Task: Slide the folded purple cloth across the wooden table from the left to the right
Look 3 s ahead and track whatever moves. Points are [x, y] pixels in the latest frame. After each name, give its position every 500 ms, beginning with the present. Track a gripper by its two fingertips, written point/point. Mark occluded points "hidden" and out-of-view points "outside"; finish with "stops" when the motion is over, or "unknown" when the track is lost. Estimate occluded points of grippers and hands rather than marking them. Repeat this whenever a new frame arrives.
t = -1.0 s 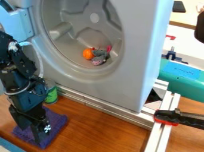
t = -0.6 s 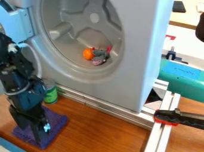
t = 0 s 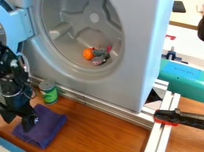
folded purple cloth: [40, 126] [40, 126] [40, 126] [50, 127] [94, 132] [107, 135] [105, 141]
black robot gripper: [8, 123]/[26, 131] [11, 118]/[28, 126] [22, 122]/[38, 130] [32, 124]/[49, 130] [75, 129]/[93, 133] [87, 131]/[106, 135] [82, 138]/[101, 144]

